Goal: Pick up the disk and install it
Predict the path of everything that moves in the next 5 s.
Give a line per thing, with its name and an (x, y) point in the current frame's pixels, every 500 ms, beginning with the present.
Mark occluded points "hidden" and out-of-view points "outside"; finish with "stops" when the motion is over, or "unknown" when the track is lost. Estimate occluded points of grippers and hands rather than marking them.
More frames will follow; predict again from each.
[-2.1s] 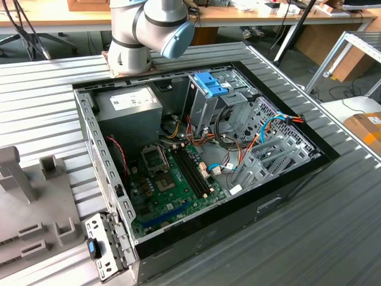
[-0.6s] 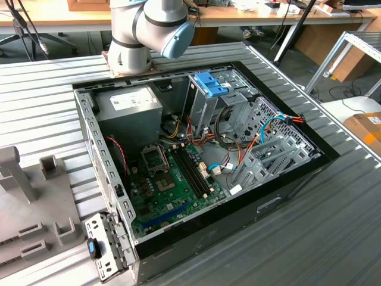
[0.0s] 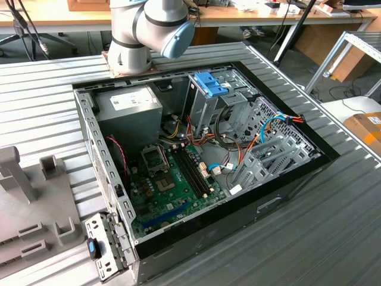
hard disk in blue caddy: hidden hidden hidden hidden hidden (8, 70) (10, 66) (13, 61) (15, 56) (18, 52) (22, 49)

